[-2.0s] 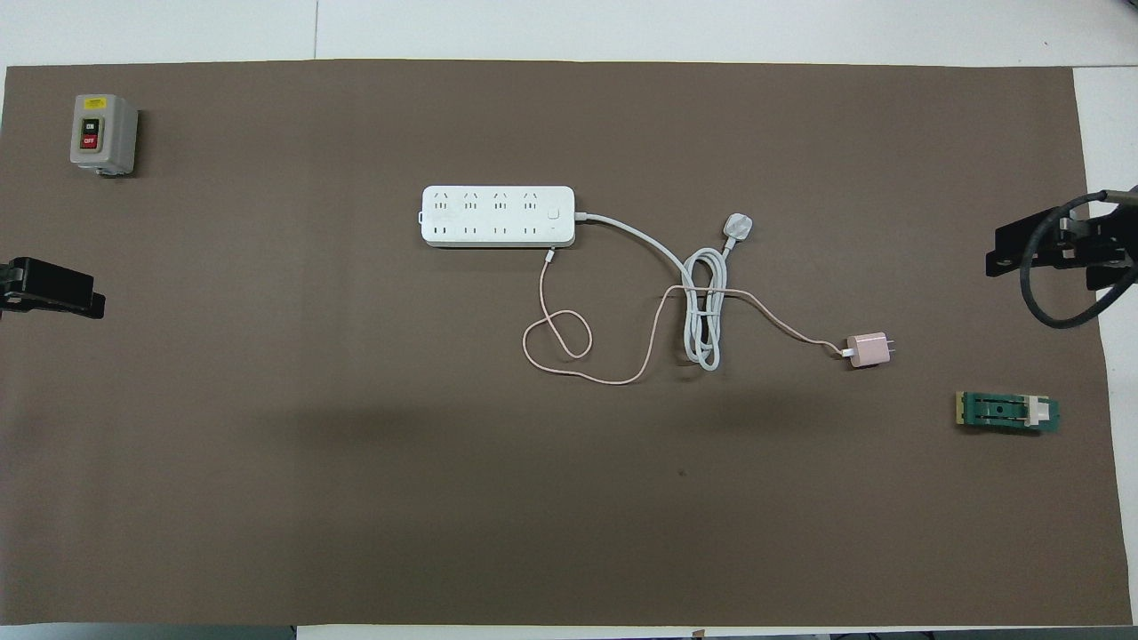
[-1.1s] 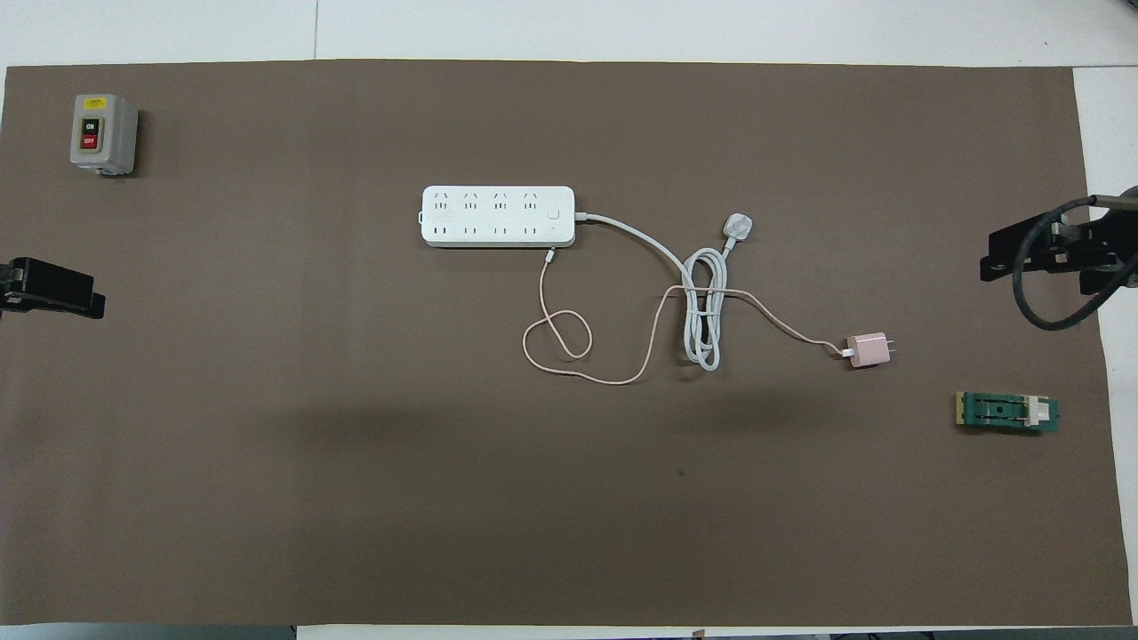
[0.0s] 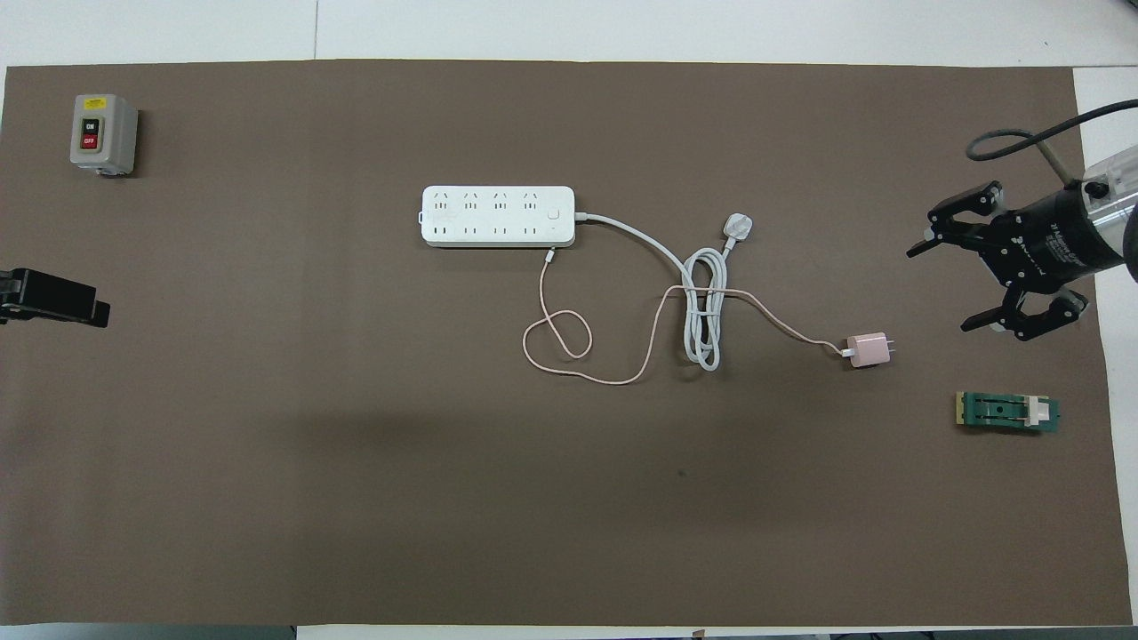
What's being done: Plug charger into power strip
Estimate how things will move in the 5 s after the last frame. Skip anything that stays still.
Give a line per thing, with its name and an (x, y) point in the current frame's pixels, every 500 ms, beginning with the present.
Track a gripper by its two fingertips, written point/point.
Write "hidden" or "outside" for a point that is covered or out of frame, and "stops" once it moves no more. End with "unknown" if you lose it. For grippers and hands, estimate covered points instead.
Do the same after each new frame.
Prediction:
robot's left gripper: (95, 315)/outside (221, 308)/(163, 313) (290, 289)/(272, 302) (371, 275)/(380, 295) (455, 280)/(470, 298) (465, 268)/(476, 285) (472, 264)/(481, 281) (475, 255)/(484, 273) stops
robot's right gripper: (964, 322)/(913, 255) (931, 319)/(890, 256) (908, 325)/(873, 268) (893, 330)/(864, 272) (909, 346)/(884, 286) (894, 352)/(868, 293) (882, 370)/(859, 311) (879, 377)/(856, 318) stops

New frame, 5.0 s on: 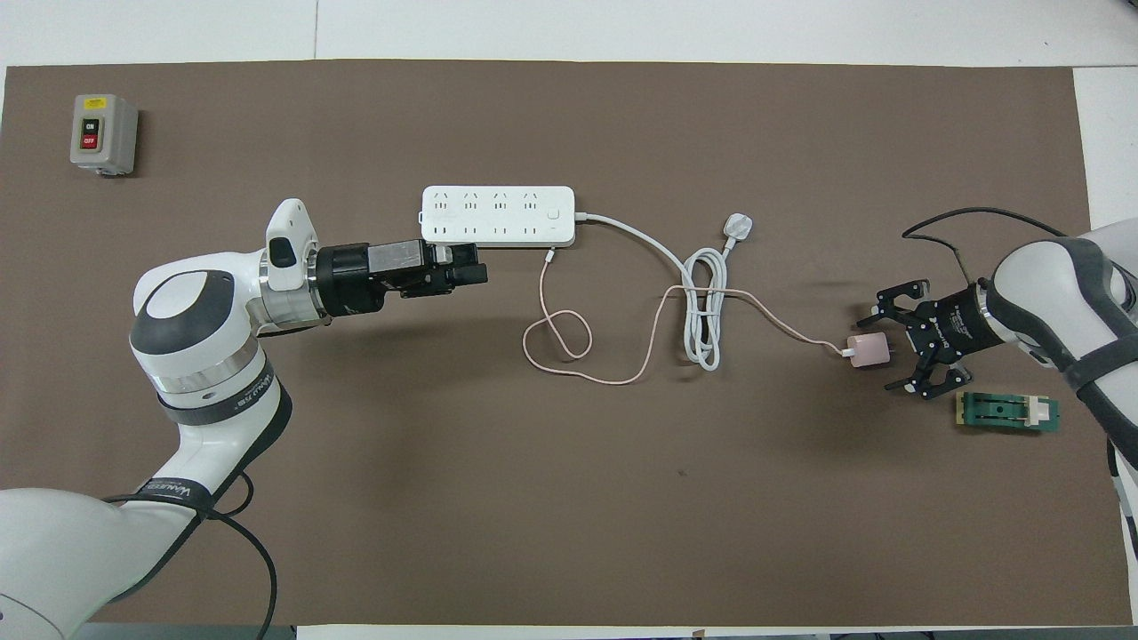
pink charger with cable: (868, 350) (868, 350) (866, 359) (867, 342) (839, 314) (710, 295) (583, 283) (538, 279) (529, 278) stops
robot's left gripper: (473, 251)/(483, 269) (472, 251)/(482, 269) (472, 251)/(482, 269) (466, 248)/(476, 266) (465, 248)/(476, 266) (467, 246)/(476, 265) (475, 249)/(484, 267) (495, 255)/(502, 270) (494, 257)/(500, 271) (502, 263)/(506, 273) (519, 268)/(522, 275)
robot's right gripper: (886, 383)/(860, 326) (890, 384)/(866, 327) (877, 372)/(864, 343) (882, 354)/(867, 324) (832, 318)/(820, 282) (725, 306)/(713, 268) (589, 300)/(581, 261) (551, 299)/(545, 261) (546, 295)/(542, 257) stops

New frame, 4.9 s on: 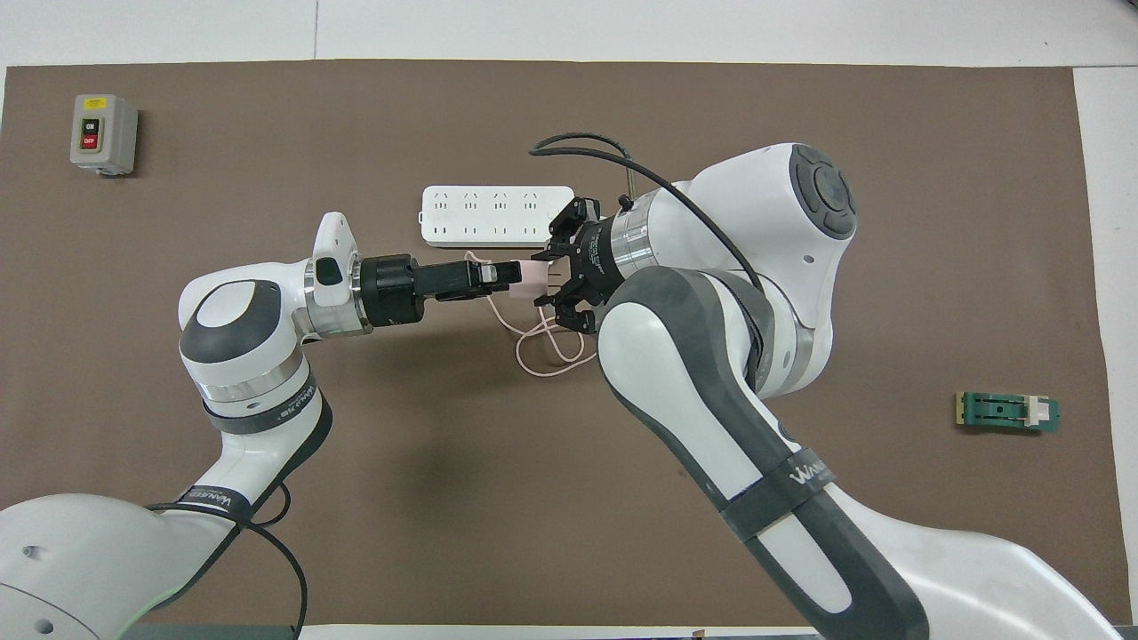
pink charger with cable: (528, 279) (528, 279) (528, 279) (528, 278) (520, 272) (495, 251) (427, 223) (316, 231) (252, 250) (199, 243) (199, 242)
robot's left gripper: (517, 268)/(520, 276) (522, 266)/(525, 274) (521, 265)/(523, 272) (525, 266)/(525, 269) (522, 265)/(521, 267) (494, 241)/(492, 243) (428, 210)/(421, 215) (311, 221)/(300, 228) (254, 239)/(239, 247) (197, 228)/(178, 234) (219, 230)/(198, 239)
robot's right gripper: (541, 300)/(539, 261) (541, 299)/(538, 261) (541, 299)/(538, 261) (540, 298)/(538, 260) (537, 297)/(535, 258) (549, 310)/(545, 234) (663, 315)/(624, 248) (872, 272)/(804, 234) (1003, 260)/(922, 240) (1029, 259)/(941, 244) (1046, 268)/(954, 257)

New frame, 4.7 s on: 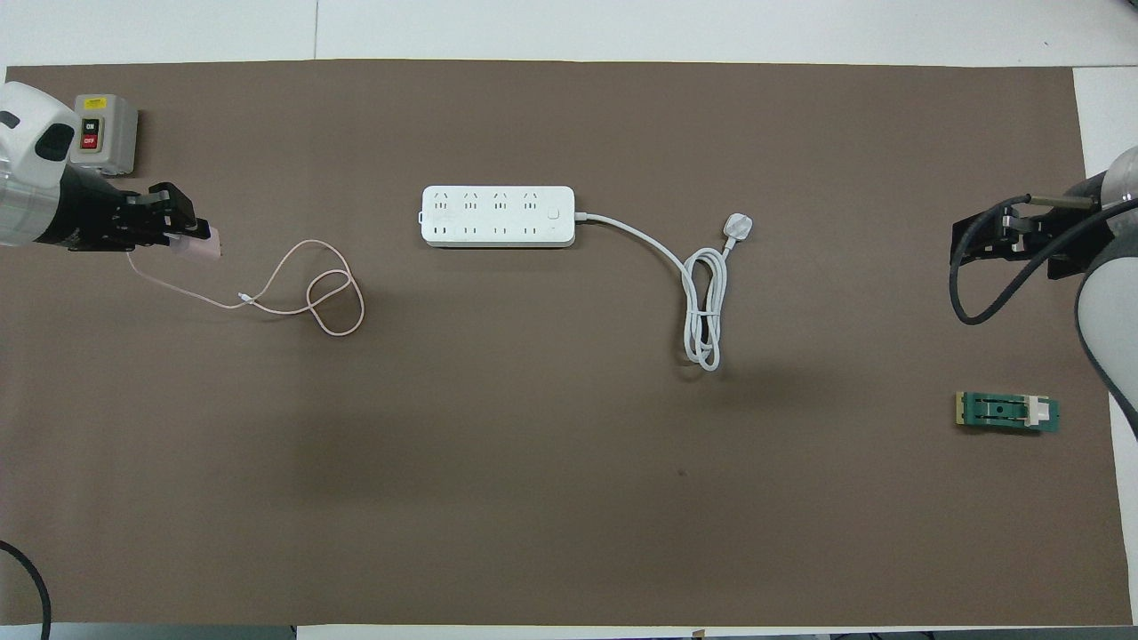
pink charger with cable: (196, 242) (202, 242) (210, 241) (227, 239) (251, 239) (288, 243) (345, 230) (387, 208) (411, 210) (428, 220) (434, 223)
robot's left gripper: (199, 229)/(178, 237) (219, 232)/(198, 241) (214, 226)/(193, 239) (241, 222)/(223, 239) (243, 221)/(231, 244) (287, 231)/(280, 256) (357, 214)/(354, 236) (377, 200)/(376, 221) (404, 201)/(402, 222) (426, 214)/(424, 235) (424, 214)/(422, 235)
robot's right gripper: (1050, 268)/(958, 256) (1044, 267)/(951, 257) (1041, 267)/(949, 257) (1043, 277)/(949, 267) (1051, 283)/(956, 274) (1043, 280)/(947, 273) (1040, 282)/(943, 276) (1068, 287)/(971, 277) (1075, 295)/(980, 281) stops

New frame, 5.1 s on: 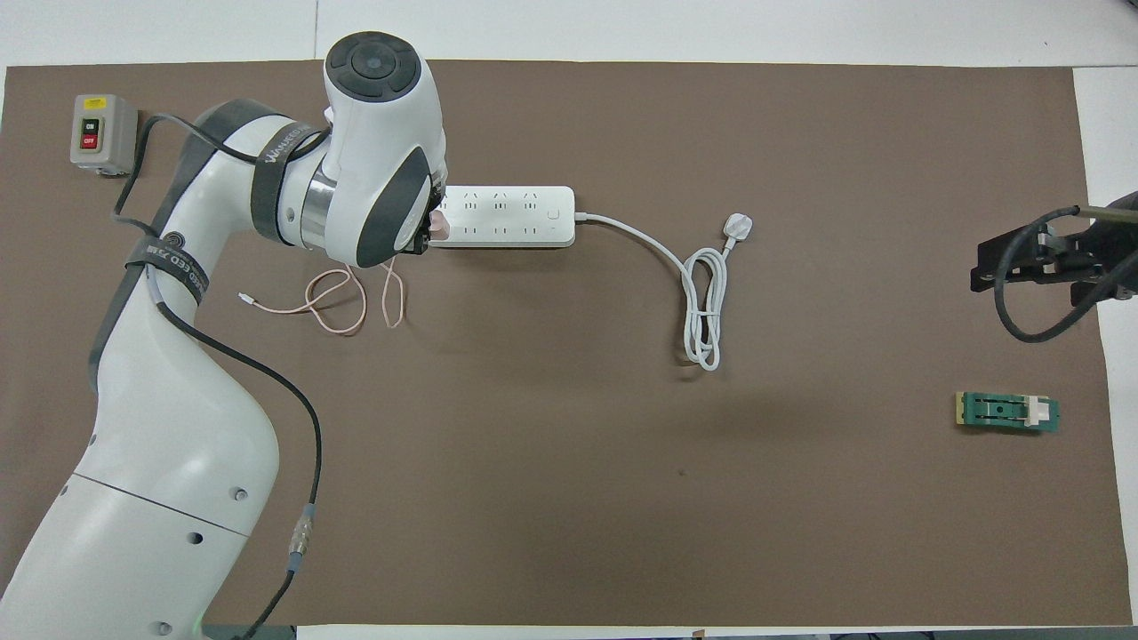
robot's left gripper: (424, 214)/(422, 235) (424, 204)/(422, 225) (426, 209)/(424, 229) (427, 210)/(426, 231) (429, 213)/(426, 234) (431, 217)/(429, 237) (430, 214)/(427, 238) (384, 153)/(380, 222) (309, 142)/(282, 218) (213, 187)/(136, 244) (94, 257)/outside

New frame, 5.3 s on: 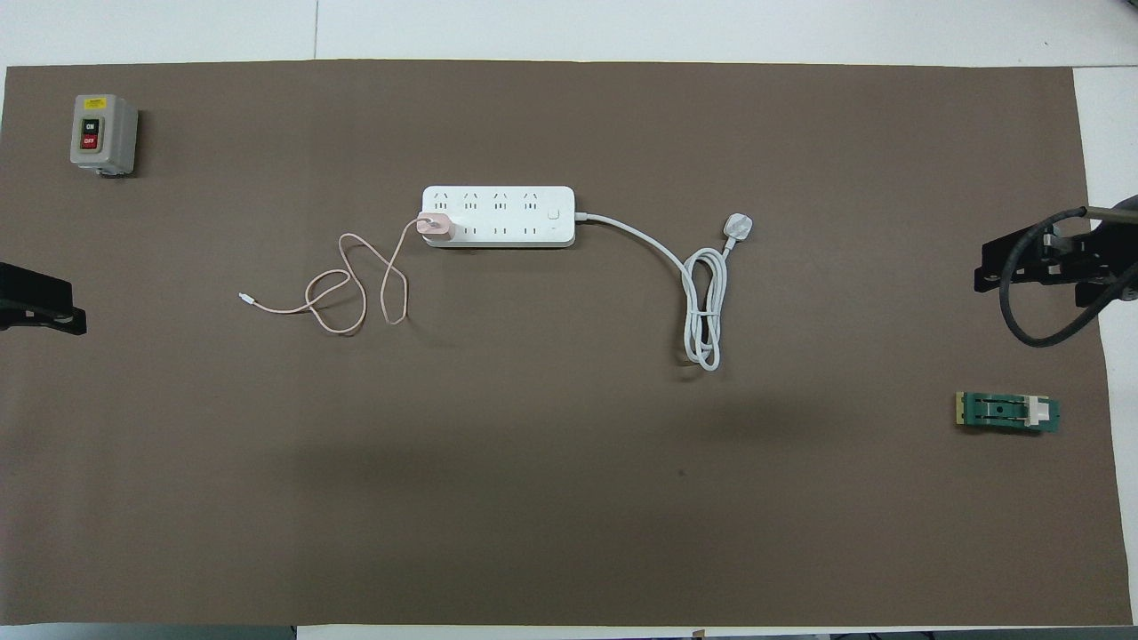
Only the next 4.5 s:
robot's left gripper: (72, 324)/outside (78, 327)/outside (80, 314)/outside (86, 314)/outside (79, 314)/outside (90, 307)/outside (97, 292)/outside (130, 286)/(35, 284) (124, 311)/(29, 309) (123, 313)/(27, 311)

